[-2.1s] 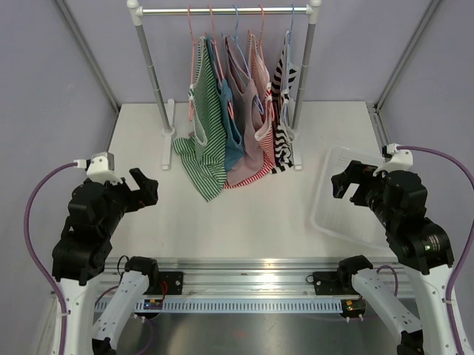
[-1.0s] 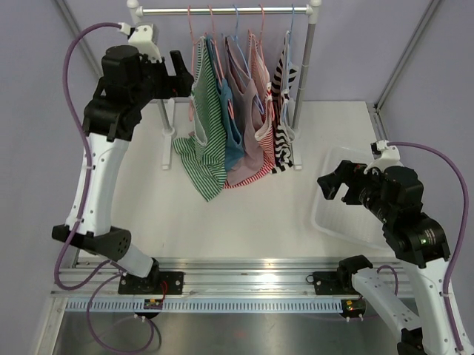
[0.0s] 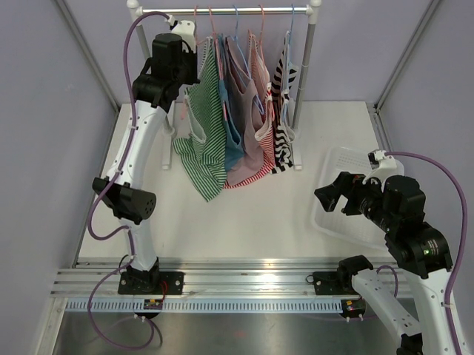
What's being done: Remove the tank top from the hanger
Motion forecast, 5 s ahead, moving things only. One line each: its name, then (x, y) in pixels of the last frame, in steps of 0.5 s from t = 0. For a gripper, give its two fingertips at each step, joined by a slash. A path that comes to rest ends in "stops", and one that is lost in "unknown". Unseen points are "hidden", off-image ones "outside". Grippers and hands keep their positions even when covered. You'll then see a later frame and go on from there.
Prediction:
green and white striped tank top: (204, 128) (198, 124) (184, 126) (178, 170) (188, 218) (190, 223) (190, 222) (191, 220) (193, 216) (199, 210) (204, 204)
pink hanger: (195, 64) (183, 59) (162, 67) (163, 138) (181, 202) (185, 211) (186, 210) (186, 209) (187, 208) (190, 203) (195, 175)
robot's left gripper: (193, 69)/(194, 69) (183, 60)/(183, 60) (158, 62)/(159, 62) (146, 158)/(147, 158) (178, 211)/(178, 211) (185, 214)/(185, 214) (185, 211)/(185, 211) (186, 212)/(186, 212) (186, 211)/(187, 212) (185, 210)/(185, 210) (187, 198)/(187, 198)
robot's right gripper: (316, 191)/(341, 190) (316, 191)/(340, 190) (315, 190)/(340, 189) (297, 185)/(309, 178) (239, 205)/(251, 204) (222, 187)/(239, 182) (221, 189)/(236, 185) (220, 187)/(240, 181) (230, 180)/(230, 180) (254, 168)/(254, 168) (263, 163)/(263, 163)

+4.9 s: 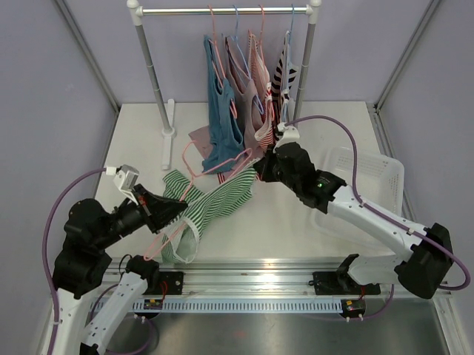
green and white striped tank top: (204, 204) (204, 202) (249, 218) (270, 227) (269, 227) (269, 227) (269, 227) (265, 227) (265, 205) (332, 155) (352, 190)
pink hanger: (195, 192) (196, 126) (165, 113) (159, 111) (171, 82) (178, 55) (182, 61) stops
robot's left gripper: (187, 202)/(187, 203) (188, 159)/(188, 159) (160, 113)/(160, 113) (165, 146)/(165, 146) (164, 80)/(164, 79) (180, 63)/(180, 63) (166, 81)/(190, 71) (132, 122)/(159, 116) (114, 160)/(145, 160) (124, 152)/(154, 157) (135, 108)/(162, 110)
robot's right gripper: (258, 165)/(258, 165) (257, 155)/(257, 155) (264, 162)/(264, 162) (242, 212)/(262, 201) (252, 205)/(273, 195) (257, 208)/(279, 199) (256, 217)/(280, 209) (254, 225)/(266, 220) (260, 195)/(261, 195) (347, 145)/(347, 146) (350, 161)/(378, 167)

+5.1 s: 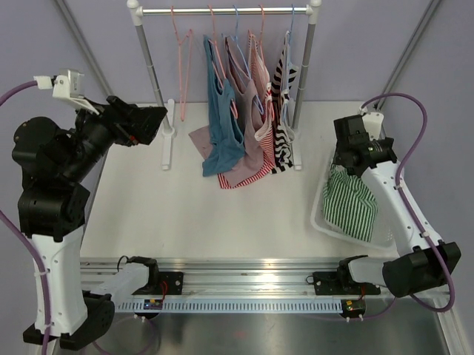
teal blue tank top: (223, 118) (223, 118) (223, 118) (221, 119) (220, 116) (210, 104) (195, 152) (184, 194) (183, 215) stops
pink hanger: (221, 65) (221, 65) (221, 65) (216, 65) (211, 63) (198, 54) (182, 106) (172, 155) (172, 183) (173, 190) (174, 189)
robot's left gripper: (138, 105)/(165, 106) (195, 79)/(227, 81) (208, 73)/(234, 75) (210, 69)/(217, 68) (210, 63)/(210, 63) (194, 46)/(195, 46) (173, 83)/(174, 83) (168, 161)/(168, 161) (165, 184)/(165, 184) (167, 189)/(168, 189) (169, 189)/(169, 189)
robot's right gripper: (349, 160)/(379, 167) (326, 153)/(354, 161) (312, 177)/(334, 173) (309, 184)/(329, 178) (307, 184)/(327, 178) (308, 183)/(328, 176) (298, 173)/(314, 164) (254, 176)/(270, 166) (216, 170)/(237, 162) (204, 162)/(224, 153) (205, 170)/(222, 160)

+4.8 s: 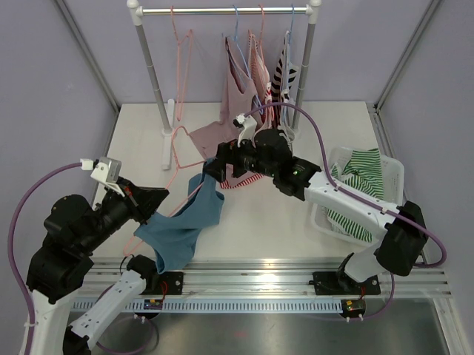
teal blue tank top: (182, 220) (185, 215) (190, 209) (195, 206) (264, 211) (281, 226) (260, 207) (249, 218) (246, 222) stops
pink hanger: (173, 190) (174, 188) (179, 180) (203, 141) (196, 96) (188, 98) (186, 100) (190, 99) (191, 77) (192, 60) (194, 60)
robot's left gripper: (168, 189)/(168, 189) (169, 188)/(169, 188) (169, 190)/(169, 190) (183, 164)/(184, 164) (192, 114)/(192, 114) (171, 111)/(171, 111) (181, 103)/(181, 103) (187, 100)/(187, 100) (188, 80)/(188, 80) (190, 57)/(190, 57) (183, 72)/(204, 66)
robot's right gripper: (204, 169)/(223, 159) (216, 164)/(217, 163) (242, 154)/(242, 154) (241, 156)/(241, 156) (262, 156)/(262, 155) (255, 194)/(255, 194) (236, 158)/(236, 158) (244, 208)/(260, 201) (255, 206)/(275, 197) (261, 214)/(281, 206) (254, 222)/(275, 215)

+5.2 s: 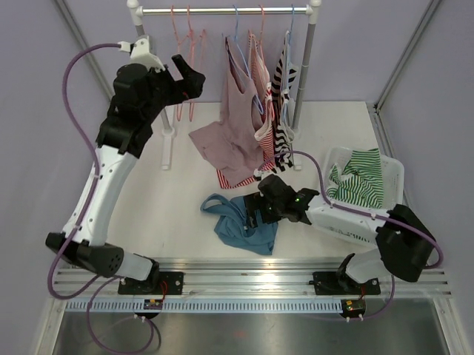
teal blue tank top: (246, 222) (257, 208) (268, 195) (320, 183) (347, 193) (349, 194) stops
mauve tank top: (235, 126) (235, 126) (235, 126) (235, 126) (235, 126) (235, 126) (235, 126) (234, 126) (229, 125) (224, 124) (213, 132)
light blue hanger: (243, 64) (243, 64) (243, 64) (243, 64) (243, 64) (243, 64) (243, 64) (241, 63) (230, 60) (219, 56) (201, 85)
robot's left gripper: (175, 82)/(202, 76) (143, 133)/(170, 129) (142, 173)/(169, 170) (143, 182)/(171, 178) (149, 175)/(176, 172) (182, 121)/(211, 120) (218, 80)/(248, 75) (237, 70)/(253, 67) (233, 62)/(234, 62) (220, 53)/(221, 53) (206, 75)/(206, 75)
robot's right gripper: (248, 222)/(270, 215) (253, 215)/(254, 215) (273, 191)/(274, 191) (354, 156)/(356, 156) (343, 173)/(371, 183) (324, 163)/(349, 172) (309, 186)/(329, 189) (309, 202)/(329, 200) (311, 208)/(331, 204) (309, 207)/(329, 203) (312, 194)/(333, 188)

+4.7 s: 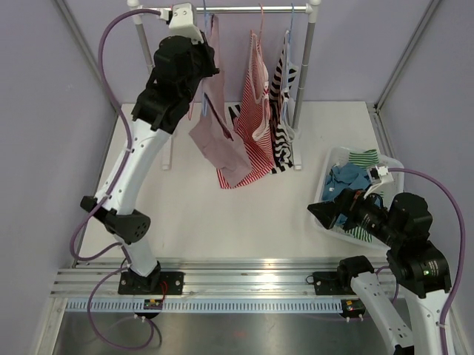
mauve tank top: (219, 121) (207, 143) (206, 205) (205, 210) (209, 207) (220, 198) (223, 203) (231, 210) (235, 214) stops
light blue hanger: (207, 53) (195, 114) (198, 183) (199, 190) (200, 188) (203, 174) (206, 125) (206, 92) (204, 104) (206, 70) (203, 59)
robot's left gripper: (211, 49)/(211, 49) (196, 116)/(197, 116) (199, 187)/(199, 188) (199, 193)/(200, 193) (200, 193)/(201, 193) (198, 196)/(199, 196) (213, 150)/(213, 150) (211, 112)/(212, 112) (208, 118)/(209, 118) (213, 75)/(214, 75) (207, 60)/(207, 60)
robot's right gripper: (310, 205)/(329, 201) (306, 176)/(325, 172) (246, 176)/(261, 171) (231, 165)/(252, 160) (245, 160)/(245, 160) (277, 151)/(277, 151) (258, 156)/(258, 156) (241, 189)/(241, 189) (231, 217)/(253, 206) (246, 207)/(270, 197) (249, 217)/(270, 205)

